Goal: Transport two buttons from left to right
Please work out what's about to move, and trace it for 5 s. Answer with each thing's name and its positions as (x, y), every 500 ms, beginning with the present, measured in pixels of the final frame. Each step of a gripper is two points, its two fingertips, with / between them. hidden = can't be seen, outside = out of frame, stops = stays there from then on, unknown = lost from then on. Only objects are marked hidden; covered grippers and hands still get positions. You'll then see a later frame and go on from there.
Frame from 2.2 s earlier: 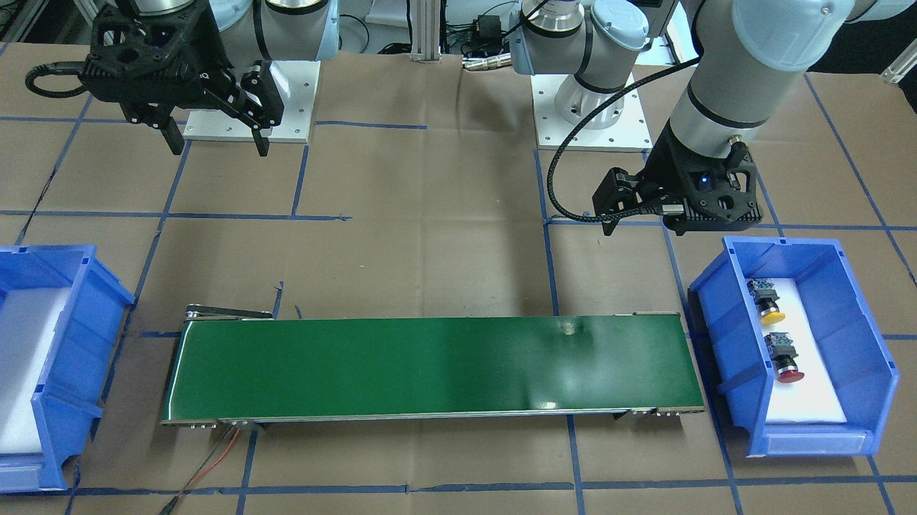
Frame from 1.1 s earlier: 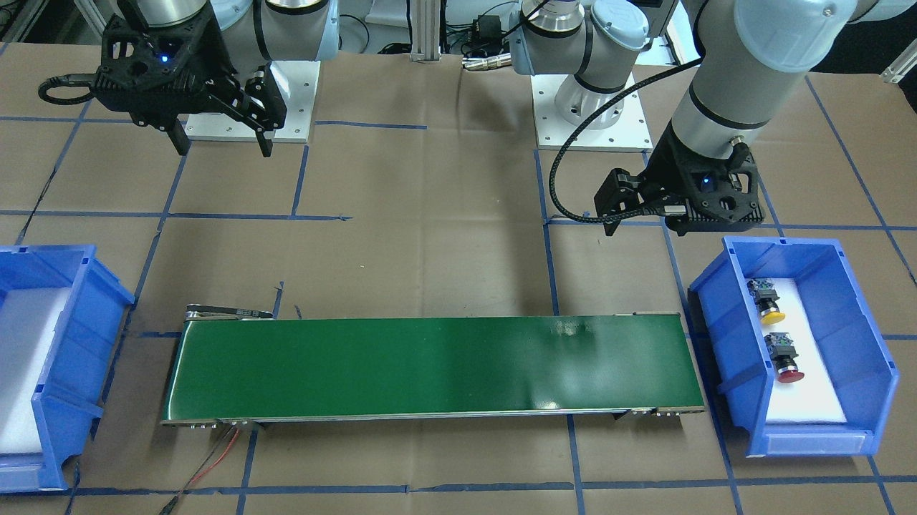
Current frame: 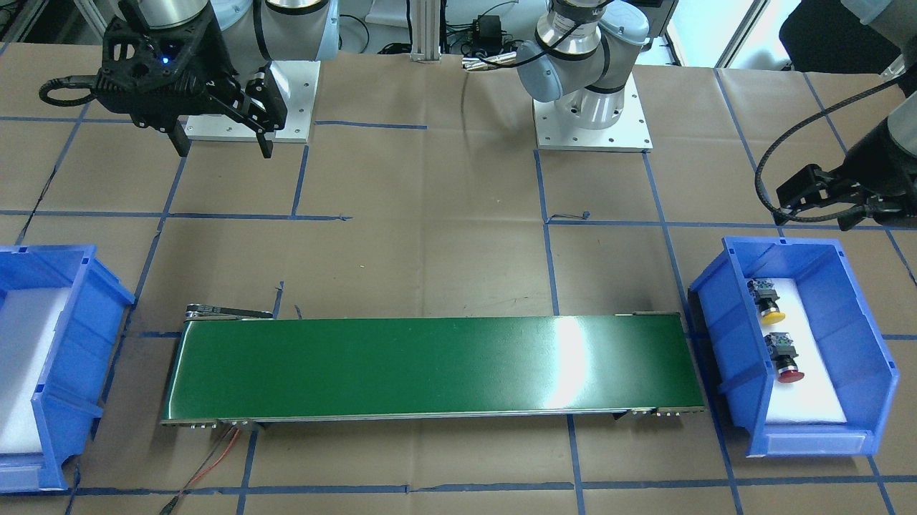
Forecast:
yellow push button: (767, 300) (767, 300) (767, 300) (767, 300) (767, 300) (767, 300) (767, 300) (797, 301) (845, 282) (849, 275) (759, 308)
robot's left gripper: (834, 227)/(774, 222) (860, 227)/(805, 222) (843, 251)/(790, 249) (828, 281)/(775, 278) (801, 299)/(751, 295) (785, 302)/(739, 299) (775, 303)/(741, 301) (792, 305)/(769, 304) (858, 283)/(832, 282) (875, 267)/(847, 265) (780, 303)/(751, 301)

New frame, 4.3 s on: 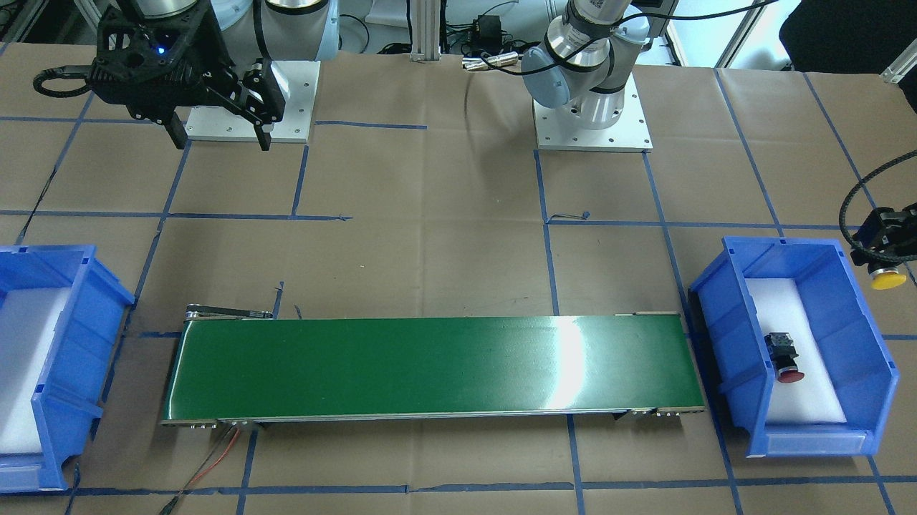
yellow push button: (880, 263) (790, 297) (700, 330) (644, 351) (625, 357) (611, 360) (600, 359) (587, 359) (572, 360) (556, 360) (542, 360)
robot's left gripper: (882, 263)/(855, 261) (819, 292)/(790, 290) (702, 325)/(673, 324) (646, 349)/(619, 348) (629, 358)/(604, 358) (641, 358)/(596, 358) (672, 339)/(613, 340) (693, 295)/(628, 294) (751, 296)/(688, 295) (831, 290)/(770, 286) (862, 298)/(803, 294)

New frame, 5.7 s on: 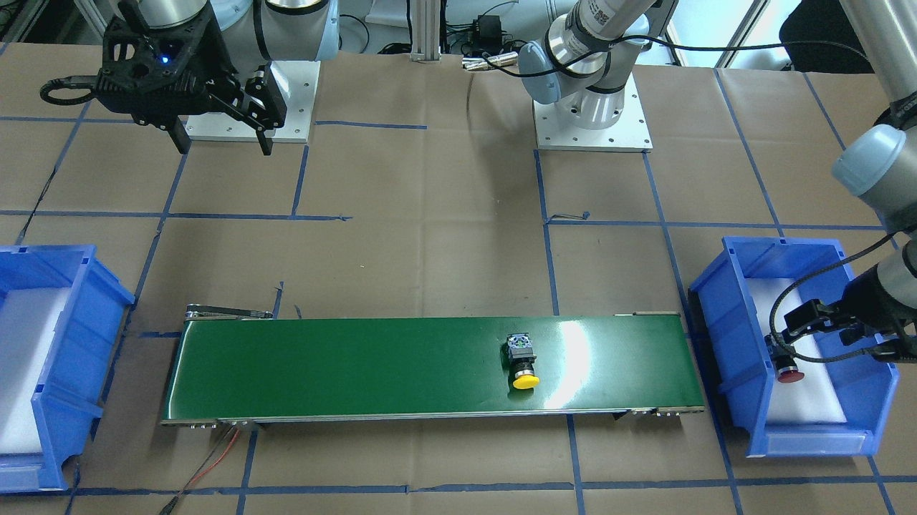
yellow push button: (521, 360) (507, 361) (492, 362) (479, 362) (465, 362) (450, 362) (435, 363) (419, 363) (402, 363) (386, 363) (371, 364)
red push button: (784, 356) (784, 356) (784, 356) (795, 353) (806, 349) (817, 331) (829, 301) (775, 308) (710, 321) (661, 338) (646, 355)
robot's left gripper: (837, 341)/(784, 340) (816, 354)/(766, 353) (807, 355)/(761, 354) (793, 358)/(769, 357) (811, 356)/(787, 355) (835, 322)/(810, 321) (843, 293)/(817, 292) (769, 308)/(743, 309) (698, 317)/(672, 318) (672, 333)/(646, 334) (657, 353)/(633, 354)
robot's right gripper: (267, 150)/(192, 149) (267, 150)/(192, 149) (268, 154)/(193, 152) (269, 155)/(194, 153) (267, 154)/(192, 152) (266, 154)/(191, 153) (270, 189)/(196, 188) (272, 277)/(199, 276) (284, 327)/(215, 327) (291, 344)/(225, 344) (292, 349)/(226, 348)

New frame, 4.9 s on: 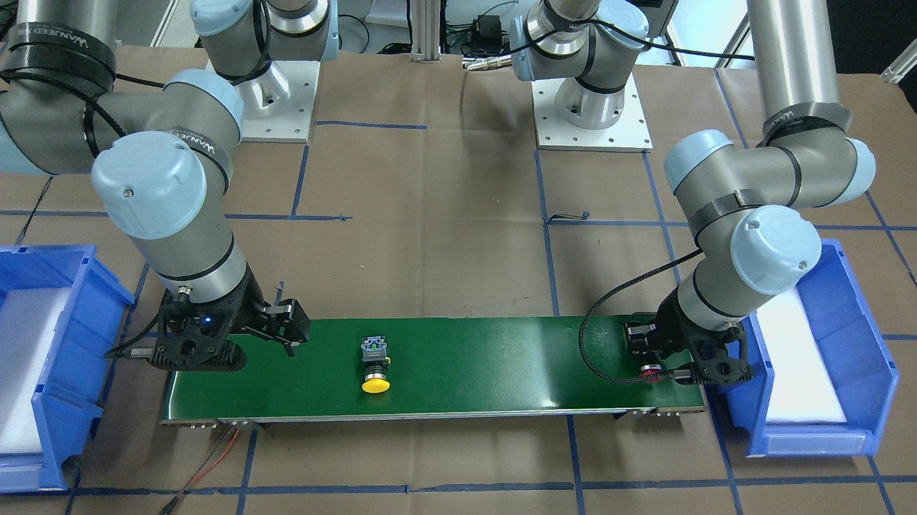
yellow push button: (374, 363) (361, 364) (348, 364) (331, 365) (310, 366) (278, 363) (247, 360) hidden hidden hidden (26, 325)
red push button: (648, 355) (639, 357) (631, 359) (617, 360) (598, 361) (583, 361) (568, 362) (554, 362) (540, 362) (526, 362) (512, 362)
robot's left gripper: (659, 351)/(635, 352) (657, 356)/(632, 357) (686, 355)/(630, 357) (689, 327)/(632, 329) (675, 279)/(615, 279) (673, 229)/(610, 229) (677, 226)/(612, 225) (668, 222)/(603, 221) (671, 218)/(605, 214) stops
robot's right gripper: (292, 348)/(226, 347) (296, 354)/(232, 352) (304, 364)/(241, 361) (325, 355)/(265, 352) (338, 355)/(280, 351) (322, 362)/(268, 357) (288, 362)/(260, 360) (157, 333)/(124, 332) outside (8, 334)/outside (45, 326)/(16, 326)

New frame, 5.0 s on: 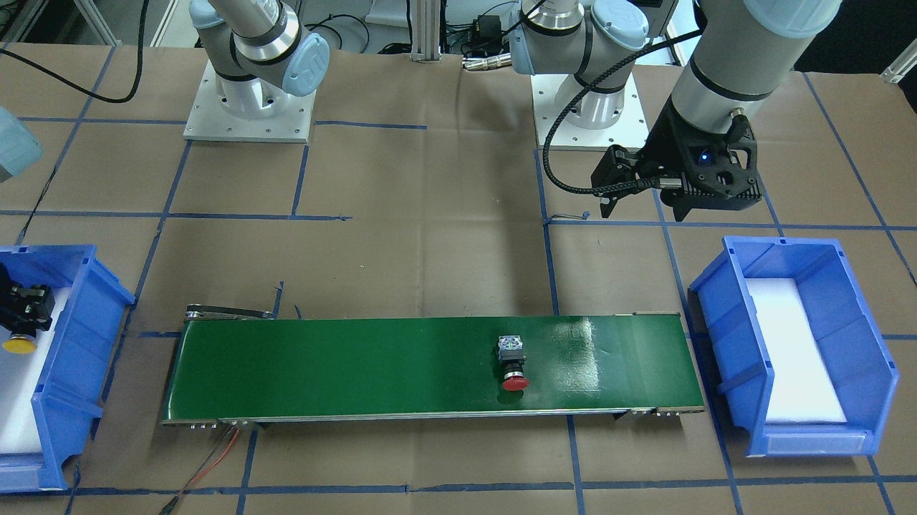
yellow push button: (26, 325) (33, 324) (41, 324) stops
red push button: (512, 362) (497, 363) (483, 363) (469, 363) (456, 363) (443, 363) (428, 364) (413, 365) (400, 365) (383, 365) (367, 365)
robot's right gripper: (47, 325)/(18, 325) (65, 320)/(38, 320) (70, 321)/(24, 321) (57, 322)/outside outside (44, 283)/outside (180, 279)/(102, 269) (221, 275)/(145, 265) (226, 278)/(151, 269) (238, 284)/(167, 276) (254, 294)/(187, 288)

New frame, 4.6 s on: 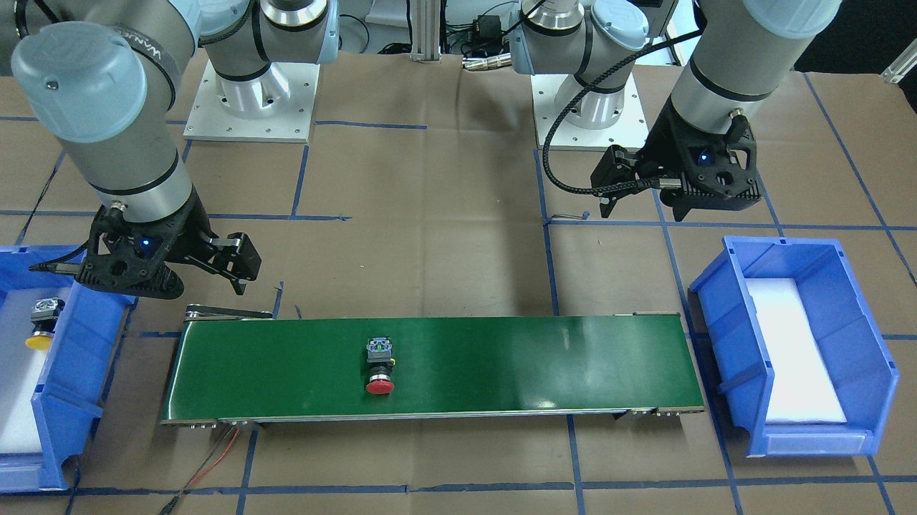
red push button: (380, 365) (364, 365) (348, 366) (332, 366) (317, 367) (299, 366) (272, 358) (245, 350) (189, 344) (6, 351) hidden
robot's right gripper: (242, 287)/(172, 279) (256, 297)/(188, 291) (267, 308)/(203, 302) (281, 333)/(220, 326) (313, 344)/(253, 338) (325, 353)/(267, 348) (319, 368)/(264, 363) (287, 359)/(260, 356) (211, 334)/(182, 331) (24, 346)/outside outside

